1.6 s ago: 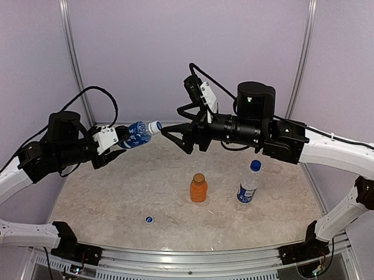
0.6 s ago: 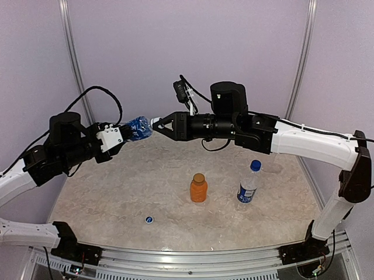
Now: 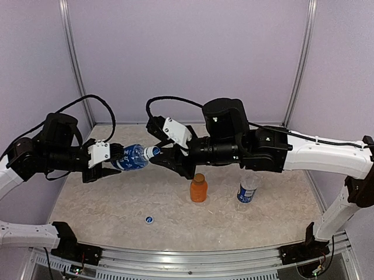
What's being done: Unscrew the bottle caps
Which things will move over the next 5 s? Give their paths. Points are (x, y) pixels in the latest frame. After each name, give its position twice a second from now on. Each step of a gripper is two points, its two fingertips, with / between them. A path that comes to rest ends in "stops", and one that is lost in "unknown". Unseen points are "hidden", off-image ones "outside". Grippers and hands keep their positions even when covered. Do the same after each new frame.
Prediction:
clear bottle with blue label: (124, 160) (121, 178) (120, 188) (120, 182) (105, 153) (87, 123) (89, 125) (92, 128) (101, 135) (106, 136) (106, 136)
white and blue bottle cap: (153, 152) (152, 176) (152, 188) (161, 180) (171, 174) hidden hidden hidden (167, 223) stops
robot's left gripper: (119, 158)/(120, 172) (117, 187)/(114, 200) (117, 186)/(115, 199) (118, 184)/(116, 197) (108, 148)/(113, 158) (86, 130)/(93, 135) (88, 133)/(95, 138) (93, 135)/(99, 141) (104, 143)/(106, 153) (109, 144)/(111, 154) (109, 143)/(111, 154)
robot's right gripper: (151, 161)/(153, 152) (154, 193)/(150, 184) (153, 190)/(150, 181) (159, 187)/(158, 177) (154, 175)/(155, 164) (163, 231)/(163, 223) (170, 227)/(170, 220) (163, 226)/(165, 208) (138, 99)/(159, 73) (114, 110)/(125, 98) (108, 106)/(118, 96)

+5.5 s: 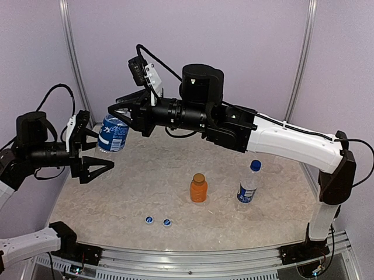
clear bottle with blue label: (112, 141) (228, 97) (241, 135) (241, 144) stops
small orange bottle: (198, 190) (198, 190) (198, 190) (198, 190) (198, 190) (198, 190) (198, 190) (198, 190) (198, 190) (195, 188) (164, 170)
robot's left gripper: (108, 140)/(113, 164) (94, 153)/(106, 165) (83, 163)/(96, 162) (82, 161)/(95, 161) (82, 161)/(95, 161) (83, 161)/(95, 161) (82, 161)/(95, 160) (82, 160)/(95, 160) (82, 160)/(94, 160) (82, 161)/(95, 161) (90, 158)/(101, 166)
robot's right gripper: (112, 108)/(117, 103) (228, 69)/(235, 67) (241, 114)/(246, 112) (240, 125)/(245, 123) (237, 129)/(249, 123) (236, 120)/(255, 111) (186, 129)/(208, 113) (184, 180)/(202, 165) (194, 188)/(206, 178) (194, 184)/(201, 179) (169, 169)/(176, 164)

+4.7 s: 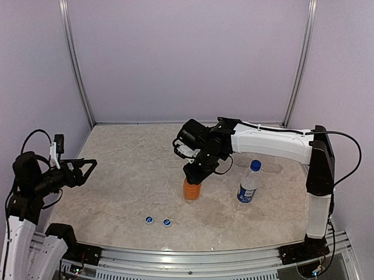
small orange bottle: (192, 187) (145, 158) (123, 144) (118, 145) (116, 144) (119, 142) (121, 139) (119, 136) (116, 147) (108, 174) (109, 169)
robot's left gripper: (84, 161)/(95, 162) (98, 142)/(105, 168) (111, 139)/(117, 169) (113, 134)/(121, 161) (116, 140)/(121, 159) (116, 133)/(121, 153) (116, 123)/(122, 143) (116, 124)/(122, 143) (115, 136)/(119, 157) (114, 166)/(111, 186) (114, 168)/(112, 187)
robot's right gripper: (190, 182)/(196, 177) (141, 151)/(148, 145) (127, 145)/(134, 139) (125, 144)/(131, 138) (124, 142)/(132, 135) (132, 133)/(146, 126) (134, 130)/(147, 129) (133, 132)/(138, 131) (126, 148)/(130, 142) (125, 178)/(124, 164) (130, 178)/(127, 166)

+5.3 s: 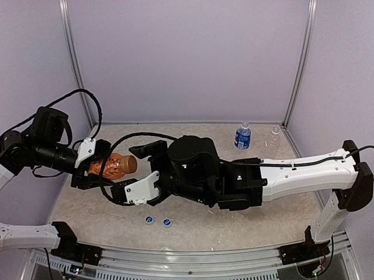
small orange bottle: (110, 166) (115, 155) (119, 144) (118, 143) (111, 163) (112, 173) (115, 162) (119, 146) (119, 143) (118, 144) (114, 177)
golden brown bottle cap: (129, 164) (134, 153) (138, 142) (136, 141) hidden (133, 174) (135, 160) (137, 143) (139, 139) (137, 141) (133, 180)
robot's left gripper: (114, 164)/(113, 183) (118, 136)/(122, 155) (118, 130)/(123, 149) (115, 131)/(121, 149) (111, 155)/(112, 175) (115, 166)/(114, 186) (117, 157)/(117, 178) (118, 133)/(122, 153) (118, 133)/(122, 152) (116, 134)/(121, 153) (118, 169)/(116, 189)
robot's right gripper: (137, 182)/(132, 149) (142, 144)/(160, 122) (134, 139)/(143, 134) (134, 138)/(139, 135) (124, 170)/(127, 157) (132, 182)/(129, 171) (141, 182)/(146, 144) (141, 130)/(158, 114) (135, 142)/(145, 136) (133, 145)/(138, 140) (132, 190)/(131, 176)

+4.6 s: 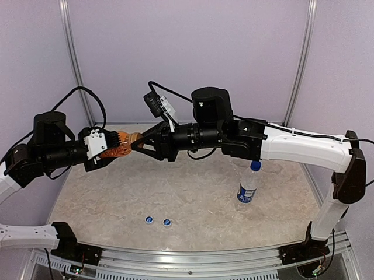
small orange bottle: (117, 145) (113, 183) (113, 185) (90, 147) (80, 147) (79, 154) (80, 156) (81, 157) (82, 158) (83, 159) (85, 160)
golden brown bottle cap: (137, 141) (133, 186) (142, 183) hidden hidden hidden (186, 216) stops
robot's left gripper: (116, 135)/(121, 154) (118, 174)/(115, 194) (116, 178)/(113, 197) (91, 152)/(101, 162) (89, 162)/(95, 164) (87, 161)/(93, 164) (90, 162)/(94, 165) (90, 160)/(94, 169) (92, 159)/(96, 170) stops
robot's right gripper: (133, 147)/(138, 141) (134, 195)/(132, 181) (144, 184)/(137, 177) (159, 163)/(162, 150) (186, 231)/(185, 222) (187, 225)/(187, 216) (167, 210)/(171, 182) (99, 133)/(118, 113) (81, 134)/(96, 122) (80, 144)/(91, 135) (82, 143)/(87, 138)

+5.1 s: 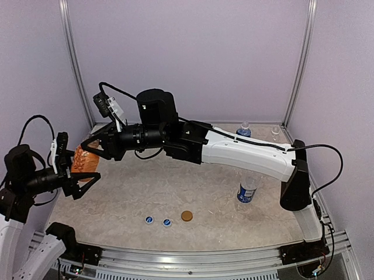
small orange bottle: (86, 160) (187, 121) (211, 144) (208, 151) (206, 158) stops
Pepsi bottle with blue cap: (248, 187) (248, 187) (248, 187) (248, 187) (248, 187) (248, 187) (248, 187) (248, 187) (245, 188) (217, 178) (160, 146)
robot's left gripper: (91, 157)/(99, 175) (89, 155)/(96, 165) (88, 158)/(96, 159) (88, 158)/(96, 157) (88, 158)/(96, 158) (89, 158)/(96, 158) (90, 161)/(99, 162) (81, 161)/(95, 160) (82, 161)/(96, 160) (83, 158)/(96, 160) (93, 140)/(95, 165)
robot's right gripper: (85, 145)/(90, 140) (178, 106)/(187, 101) (206, 136)/(211, 131) (203, 152)/(207, 147) (200, 155)/(208, 144) (198, 136)/(212, 121) (235, 135)/(256, 127) (247, 166)/(267, 157) (247, 164)/(254, 161) (231, 153)/(238, 150) (159, 119)/(164, 117)

